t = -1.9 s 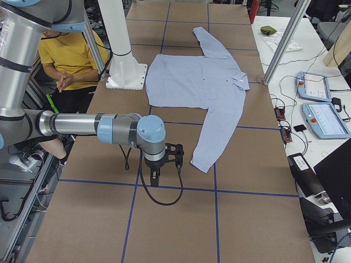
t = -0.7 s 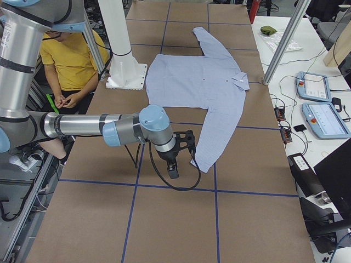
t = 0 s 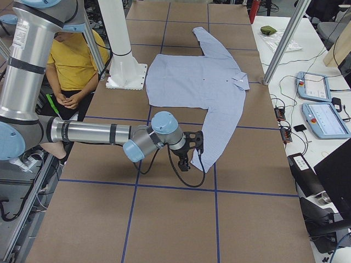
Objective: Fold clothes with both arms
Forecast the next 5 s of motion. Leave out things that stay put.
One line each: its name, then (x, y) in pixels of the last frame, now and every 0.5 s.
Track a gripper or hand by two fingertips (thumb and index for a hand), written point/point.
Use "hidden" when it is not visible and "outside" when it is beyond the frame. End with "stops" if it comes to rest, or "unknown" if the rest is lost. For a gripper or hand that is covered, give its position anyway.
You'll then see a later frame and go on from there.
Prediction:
light blue long-sleeved shirt: (201, 90) (201, 90) (201, 90) (201, 90) (201, 90) (200, 88) (200, 85) (199, 83) (198, 80) stops
hand on the right: (68, 99)/(64, 106) (70, 99)/(67, 105) (72, 98)/(69, 105) (73, 98)/(71, 105) (73, 98)/(71, 104) (73, 98)/(70, 104) (72, 98)/(69, 103) stops
robot's right gripper: (190, 150)/(190, 167) (197, 152)/(195, 167) (195, 155)/(193, 167) (193, 158)/(192, 167) (194, 161)/(193, 163) (196, 153)/(196, 153) (211, 119)/(211, 119) (218, 84)/(218, 84) (219, 61)/(219, 61) (215, 56)/(215, 57) (209, 57)/(209, 58)

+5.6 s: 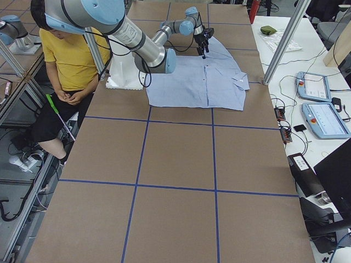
robot's left gripper: outside outside outside/(200, 4) (201, 11)/(196, 15) (197, 20)/(194, 23) (194, 25)/(193, 27) (195, 28)/(195, 29) (198, 30)/(197, 32) (197, 30)/(196, 32) stops
robot's right gripper: (208, 53)/(205, 59) (220, 55)/(215, 61) (229, 67)/(226, 75) (228, 87)/(229, 98) (220, 113)/(223, 128) (214, 123)/(218, 139) stops

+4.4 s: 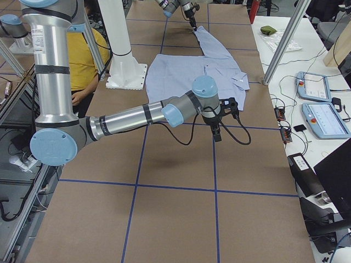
robot's left gripper: (196, 30)/(195, 32) (195, 31)/(195, 31) (196, 29)/(196, 29) (207, 35)/(207, 35) (210, 49)/(210, 49) (204, 63)/(204, 63) (195, 79)/(195, 80) (192, 79)/(190, 81) (188, 65)/(184, 69) (184, 56)/(179, 60) (179, 51)/(175, 55)
robot's right gripper: (214, 123)/(218, 139) (214, 123)/(218, 139) (214, 123)/(218, 139) (214, 123)/(218, 140) (214, 123)/(218, 140) (214, 123)/(218, 140) (214, 123)/(218, 140) (215, 122)/(218, 138) (209, 111)/(209, 126) (188, 98)/(185, 111) (170, 93)/(166, 105)

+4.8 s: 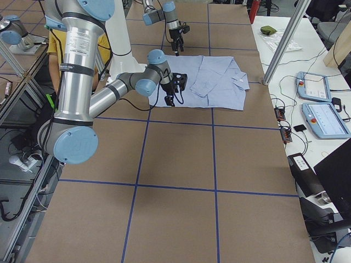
robot's left gripper: (182, 52)/(178, 57) (172, 52)/(169, 56) (163, 53)/(161, 58) (160, 54)/(159, 58) (160, 54)/(159, 58) (160, 55)/(159, 58) (159, 56)/(159, 58) stops
robot's right gripper: (176, 93)/(173, 106) (163, 92)/(159, 104) (159, 91)/(156, 103) (159, 91)/(155, 103) (159, 91)/(155, 103) (159, 92)/(155, 103) (159, 92)/(155, 103) (158, 91)/(155, 103) (157, 91)/(153, 102) (154, 93)/(150, 103) (153, 97)/(150, 105)

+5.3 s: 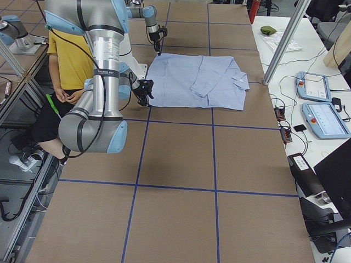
robot's left gripper: (160, 56)/(160, 56) (159, 56)/(159, 56) (159, 56)/(159, 56) (159, 56)/(159, 56) (159, 56)/(159, 56) (159, 55)/(158, 55) (158, 54)/(158, 54) (153, 40)/(153, 40) (153, 27)/(153, 27) (174, 34)/(173, 34) (191, 32)/(191, 32)
robot's right gripper: (153, 99)/(150, 107) (151, 102)/(150, 106) (151, 103)/(151, 105) (151, 104)/(150, 106) (151, 104)/(150, 106) (150, 105)/(150, 106) (150, 101)/(150, 102) (144, 80)/(144, 80) (150, 66)/(150, 66) (172, 68)/(172, 68) (192, 73)/(192, 73)

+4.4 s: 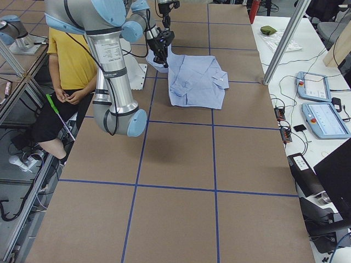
light blue long-sleeved shirt: (191, 77) (194, 78) (196, 79) (199, 81) (200, 81) stops
robot's left gripper: (168, 34)/(168, 34) (187, 29)/(187, 29) (203, 45)/(203, 45) (212, 49)/(212, 49) (214, 53)/(214, 53) (216, 53)/(216, 53) (218, 51)/(218, 51) (220, 44)/(217, 50) (212, 43)/(207, 48) (196, 52)/(192, 55) (190, 53)/(187, 56)
robot's right gripper: (166, 67)/(166, 67) (188, 70)/(188, 70) (203, 82)/(203, 82) (215, 94)/(215, 94) (219, 104)/(219, 104) (220, 102)/(220, 102) (220, 100)/(220, 100) (221, 95)/(219, 101) (221, 91)/(218, 101) stops

